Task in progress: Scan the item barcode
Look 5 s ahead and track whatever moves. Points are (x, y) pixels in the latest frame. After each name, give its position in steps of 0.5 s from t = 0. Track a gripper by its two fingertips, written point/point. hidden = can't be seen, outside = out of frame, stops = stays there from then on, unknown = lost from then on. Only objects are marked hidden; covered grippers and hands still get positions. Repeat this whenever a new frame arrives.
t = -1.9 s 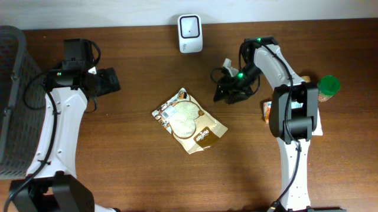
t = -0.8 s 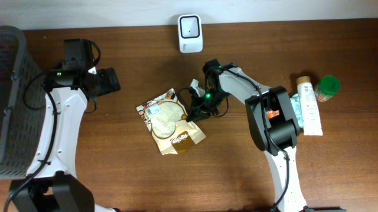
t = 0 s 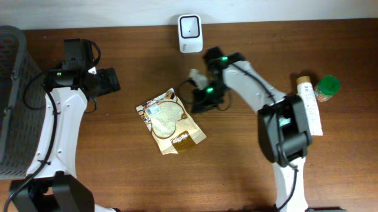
tan food pouch: (170, 122) (170, 122) (171, 122) (181, 121) (185, 121) (185, 121) (188, 120) (191, 119) (193, 119) (193, 119) (185, 118)
robot's right gripper: (191, 111)/(193, 110) (140, 113)/(144, 110) (144, 124)/(146, 123) (163, 109)/(164, 108) (184, 86)/(194, 84) (150, 114)/(161, 114) (157, 129)/(171, 128) (178, 110)/(190, 108) (222, 101)/(240, 98) (213, 119)/(224, 123) (192, 117)/(201, 121)

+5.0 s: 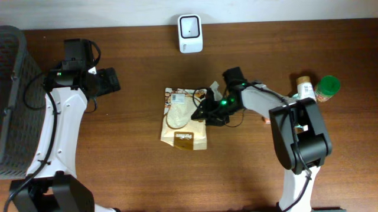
tan food pouch: (185, 118) (182, 117) (180, 116) (180, 116) (180, 116) (180, 116) (181, 114) (184, 111) (178, 114) (181, 112) (189, 104)
robot's left gripper: (82, 90)/(112, 81) (82, 90)/(112, 81) (100, 89)/(122, 81) (154, 92)/(154, 92) (159, 101)/(159, 101) (165, 102)/(165, 102) (165, 105)/(165, 105) (165, 105)/(165, 105) (163, 105)/(163, 105) (161, 108)/(161, 108) (128, 84)/(131, 83)
robot's right gripper: (192, 117)/(201, 121) (191, 115)/(197, 118) (191, 115)/(197, 118) (191, 114)/(197, 118) (191, 114)/(197, 118) (191, 114)/(197, 117) (187, 106)/(195, 110) (177, 102)/(183, 105) (171, 107)/(176, 109) (175, 111)/(175, 111) (187, 93)/(187, 93)

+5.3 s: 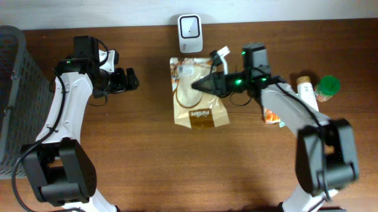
tan food pouch: (197, 93) (217, 77) (212, 76) (199, 41) (203, 30) (204, 28) (206, 27) (208, 31) (230, 59) (265, 114) (292, 160)
robot's right gripper: (193, 85)/(193, 85) (211, 71)/(211, 71) (208, 56)/(208, 56) (187, 31)/(187, 31) (196, 26)/(196, 26) (205, 20)/(205, 20) (206, 23)/(206, 23) (204, 25)/(204, 25) (221, 26)/(221, 26) (267, 90)/(267, 90) (269, 82)/(281, 80)

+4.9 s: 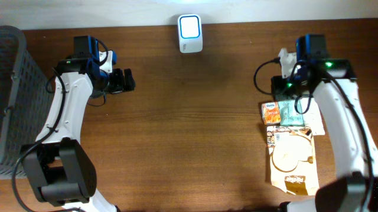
robot's left gripper: (107, 89)/(133, 83) (107, 89)/(133, 83) (107, 89)/(133, 83) (107, 89)/(133, 83) (107, 89)/(133, 83) (107, 89)/(133, 83) (107, 88)/(133, 82) (89, 69)/(126, 70) (83, 126)/(119, 126) (89, 134)/(123, 134) (89, 134)/(123, 134)
robot's right gripper: (270, 92)/(276, 92) (269, 111)/(309, 98) (293, 144)/(341, 137) (262, 122)/(299, 113) (251, 134)/(282, 125) stops

